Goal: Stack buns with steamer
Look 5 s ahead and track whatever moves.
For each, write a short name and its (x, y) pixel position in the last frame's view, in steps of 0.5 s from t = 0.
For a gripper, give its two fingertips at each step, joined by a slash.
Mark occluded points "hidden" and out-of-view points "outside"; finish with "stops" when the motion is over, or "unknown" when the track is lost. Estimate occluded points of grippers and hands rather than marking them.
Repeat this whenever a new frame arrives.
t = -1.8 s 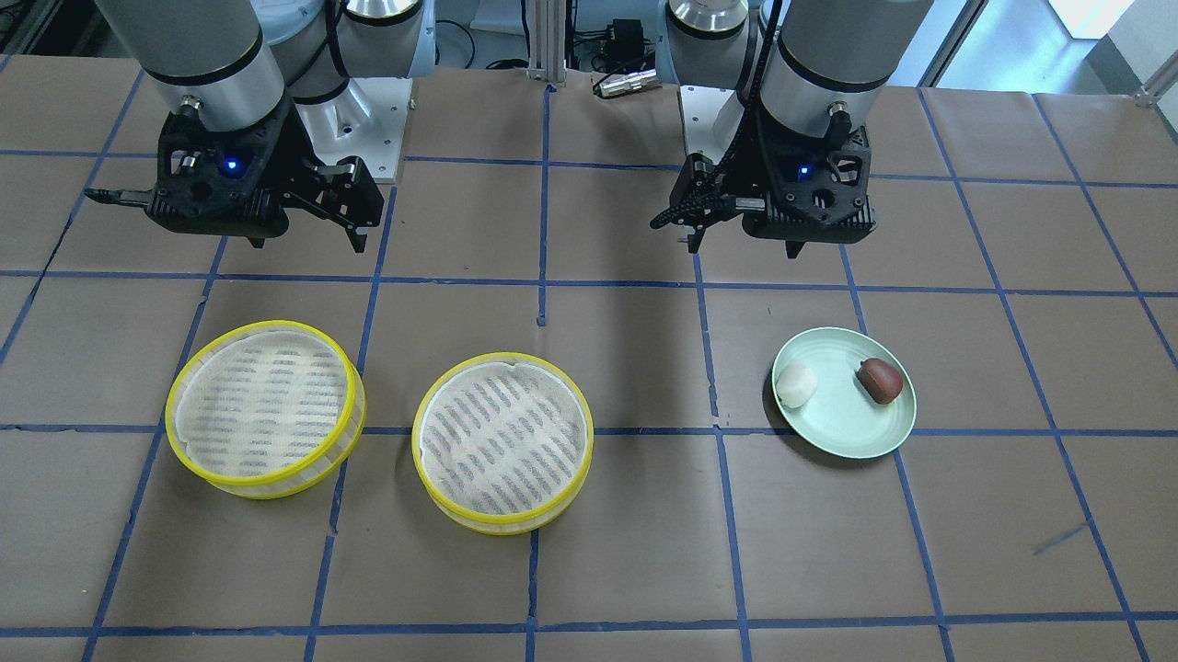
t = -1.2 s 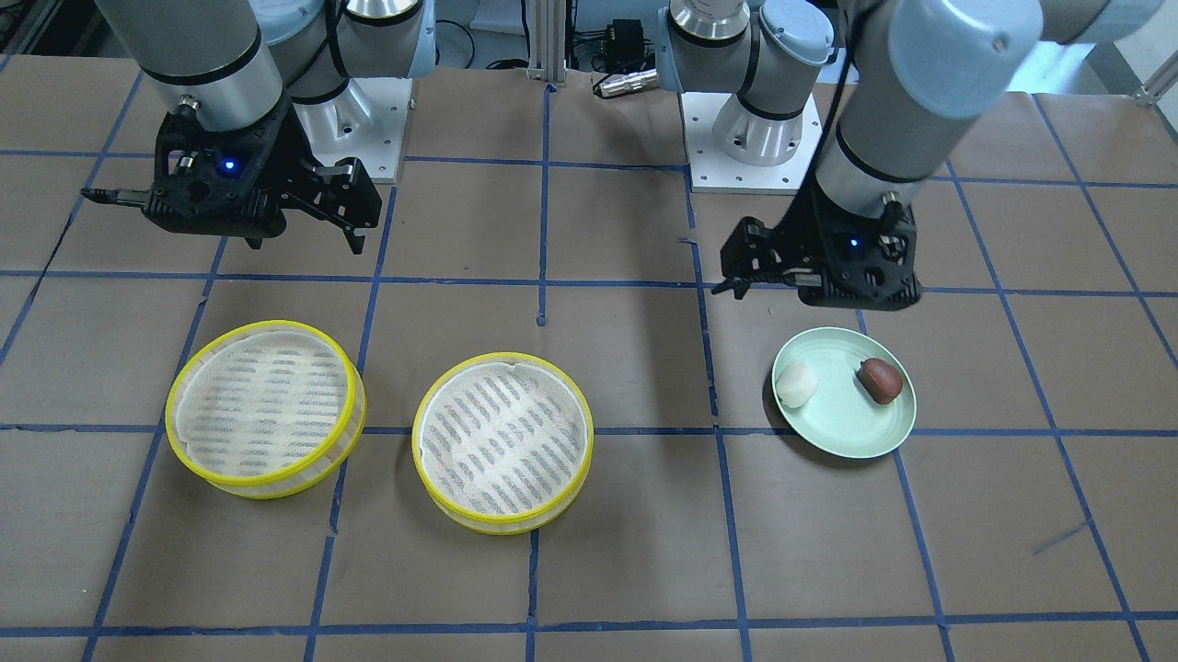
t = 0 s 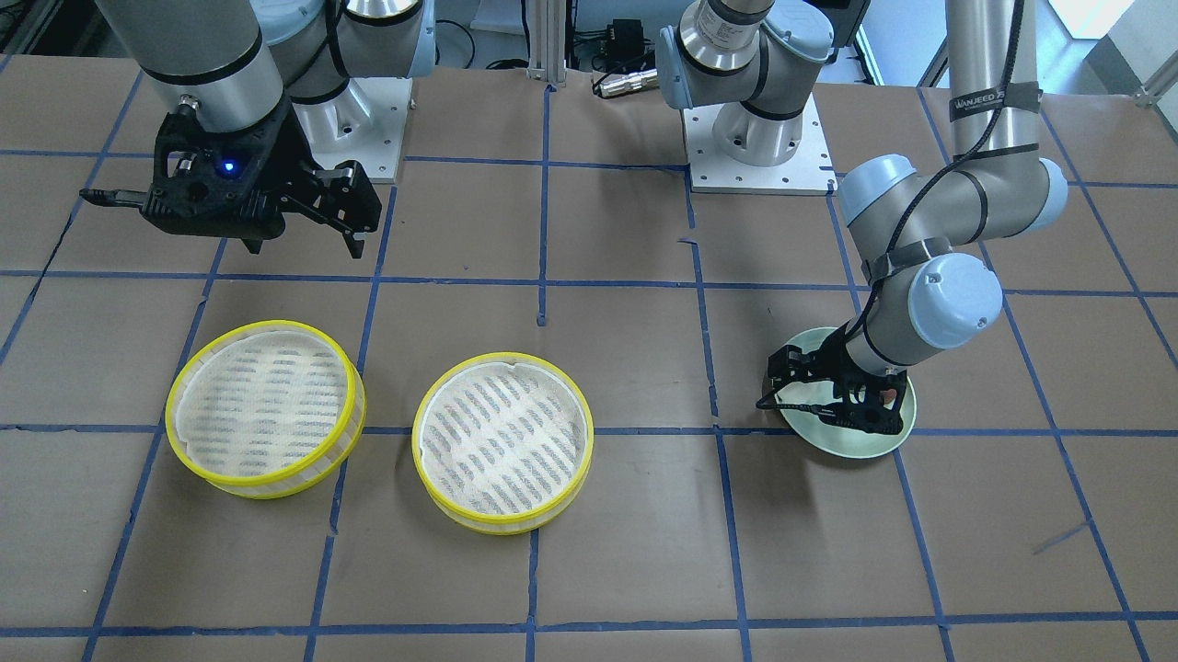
robot's left gripper: (833, 391)/(774, 381) (816, 393)/(791, 389) (820, 402)/(815, 401) (678, 413)/(673, 413) (514, 413)/(510, 413) (519, 415)/(483, 418) (594, 412)/(525, 420) (759, 422)/(688, 430) (860, 431)/(790, 433) (876, 429)/(807, 429) (888, 428)/(819, 426)
robot's right gripper: (355, 250)/(263, 246) (355, 251)/(264, 246) (356, 251)/(264, 246) (355, 251)/(263, 247) (355, 251)/(263, 247) (353, 252)/(261, 247) (326, 258)/(234, 251) (220, 284)/(134, 277) (162, 352)/(87, 351) (179, 393)/(110, 392) (200, 406)/(143, 407)

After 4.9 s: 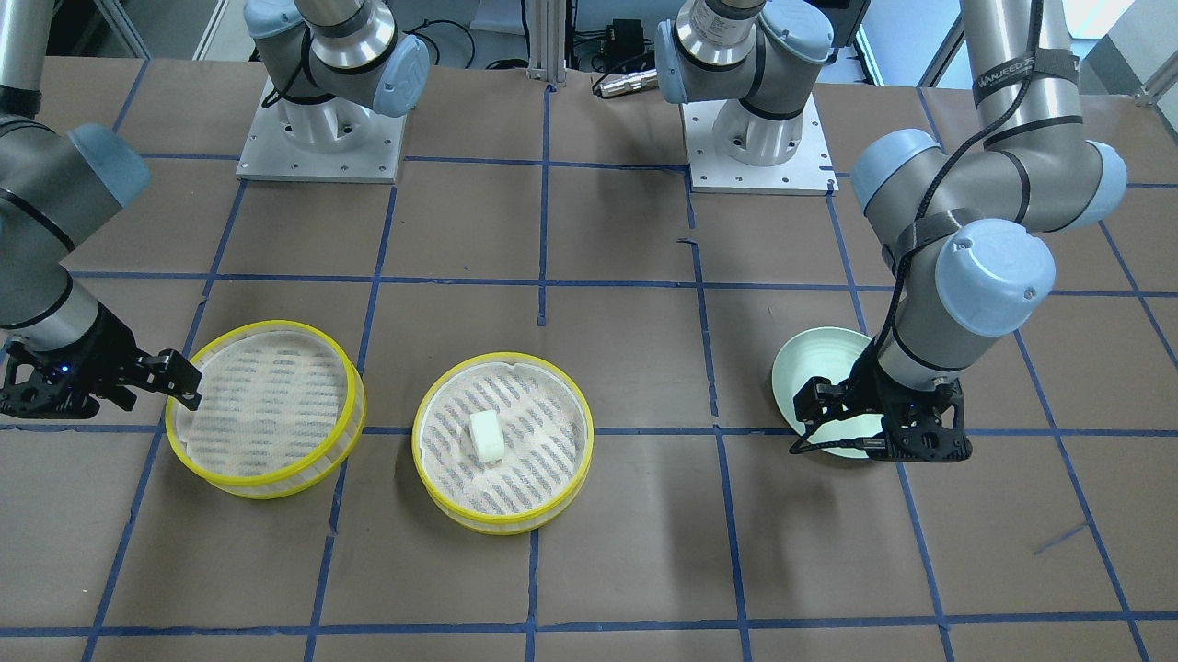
brown bun: hidden (880, 381) (880, 382) (880, 383) (881, 387) (882, 393) (883, 403) (822, 399) (806, 401) (794, 404) (781, 406)
yellow-rimmed steamer tray: (265, 408) (265, 408) (265, 408) (265, 408) (258, 410) (257, 408) (281, 398) (445, 428) (470, 427) (485, 423) (500, 419)
robot's left gripper: (880, 429)/(811, 428) (903, 406)/(843, 404) (902, 384)/(847, 383) (897, 377)/(849, 377) (881, 379)/(864, 380) (886, 387)/(881, 387) (881, 398)/(876, 398) (821, 396)/(815, 396) (781, 382)/(775, 383) stops
robot's right gripper: (195, 404)/(134, 404) (207, 407)/(151, 408) (208, 406)/(152, 408) (198, 409)/(168, 410) (184, 410)/(178, 410) (154, 399)/(148, 399) (192, 385)/(186, 385) (357, 412)/(351, 411) (417, 422)/(411, 421) (417, 411)/(411, 410) (417, 402)/(411, 401)

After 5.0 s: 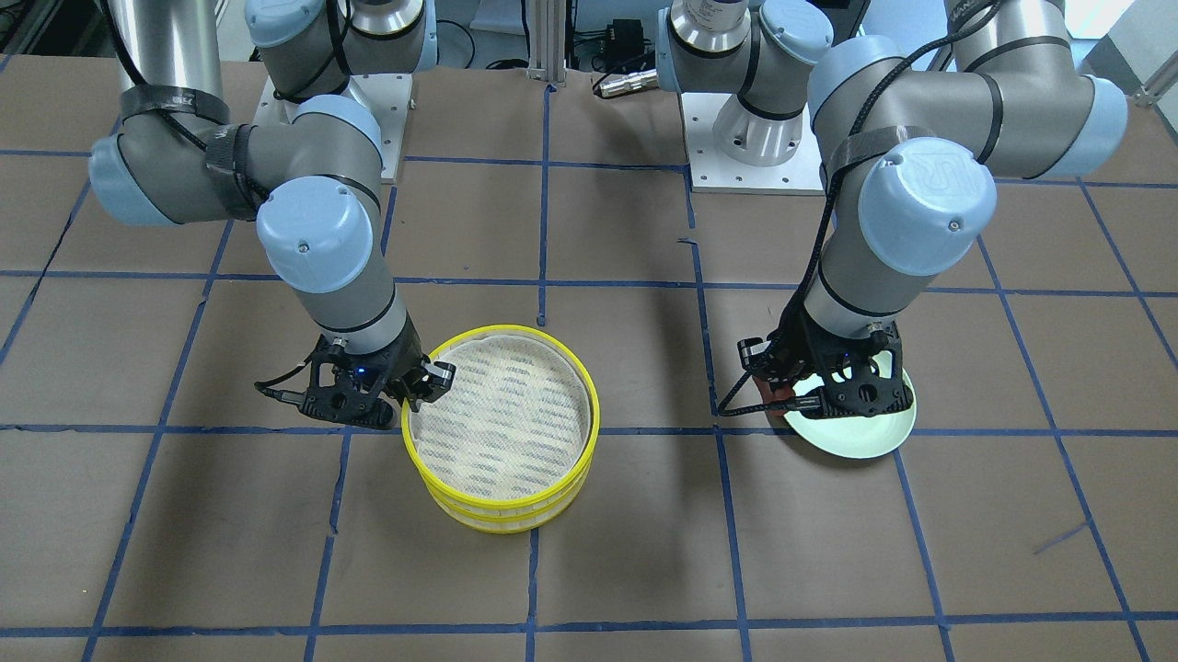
brown bun: (780, 406) (731, 395) (682, 384) (629, 384) (574, 386) (525, 390) (534, 407) (533, 407) stops
robot's left gripper: (779, 384)/(773, 384) (775, 384)/(769, 385) (697, 371)/(691, 372) (578, 351)/(571, 352) (525, 358)/(519, 358) (541, 376)/(502, 379) (551, 375)/(488, 379) (561, 374)/(496, 376) (755, 328)/(678, 326) (840, 230)/(756, 227) (815, 229)/(732, 222)
robot's right gripper: (417, 402)/(411, 401) (420, 401)/(408, 399) (408, 381)/(351, 373) (317, 287)/(232, 278) (316, 239)/(221, 233) (335, 255)/(239, 251) (336, 256)/(241, 253) (335, 256)/(240, 253) (335, 254)/(240, 250) stops

